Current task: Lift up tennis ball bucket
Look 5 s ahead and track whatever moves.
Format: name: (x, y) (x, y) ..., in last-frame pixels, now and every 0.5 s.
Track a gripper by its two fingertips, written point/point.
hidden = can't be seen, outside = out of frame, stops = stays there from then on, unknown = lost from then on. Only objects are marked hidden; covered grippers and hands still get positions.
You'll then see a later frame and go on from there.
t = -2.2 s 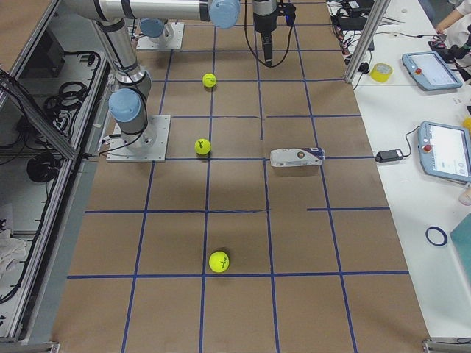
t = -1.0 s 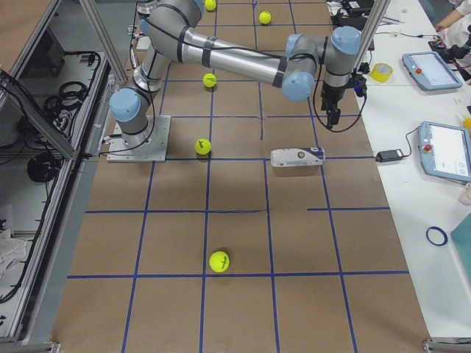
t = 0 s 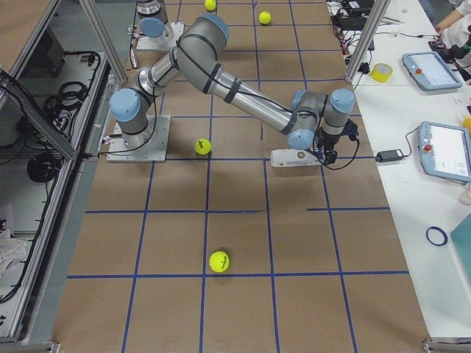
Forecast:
white tennis ball can: (297, 157) (297, 158) (297, 158) (292, 129) (286, 93) (281, 66) (280, 64) (275, 68) (273, 69) (271, 70) (266, 70)
robot's left gripper: outside outside outside outside outside outside outside outside outside outside (274, 10)/(276, 13)
robot's right gripper: (320, 147)/(326, 163) (318, 149)/(323, 165) (317, 150)/(319, 164) (317, 121)/(322, 134) (299, 70)/(310, 78) (279, 49)/(293, 50) (272, 50)/(286, 48) (267, 56)/(280, 54) (269, 50)/(286, 49) (274, 45)/(292, 50) (272, 40)/(286, 51)

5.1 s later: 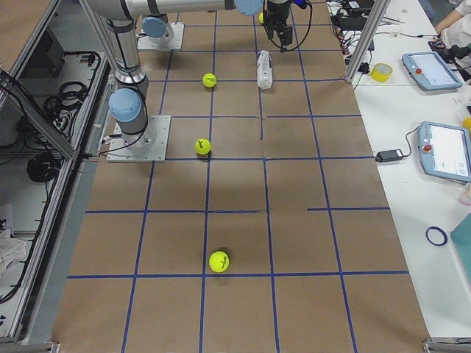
white tennis ball can: (264, 70) (265, 70) (267, 70) (268, 68) (273, 58) (278, 48) (283, 44) stops
robot's left gripper: (276, 16)/(278, 18) (274, 38)/(277, 39) (270, 52)/(273, 52) (268, 57)/(271, 58) (273, 56)/(275, 56) (289, 31)/(290, 31) (297, 16)/(297, 17) (298, 27)/(299, 27) (295, 33)/(295, 36) (292, 27)/(292, 33) (287, 1)/(289, 10)
robot's right gripper: (271, 39)/(284, 52) (274, 45)/(279, 59) (274, 42)/(275, 57) (273, 39)/(272, 53) (272, 39)/(271, 53) (273, 39)/(272, 53) (274, 39)/(273, 53) (273, 41)/(272, 55) (273, 41)/(272, 55) (276, 40)/(276, 54) (277, 39)/(276, 53)

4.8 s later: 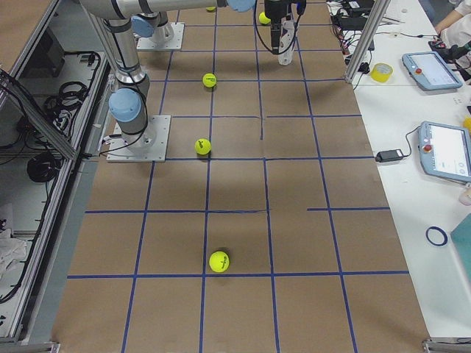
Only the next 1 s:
robot's left gripper: (288, 8)/(290, 18) outside outside

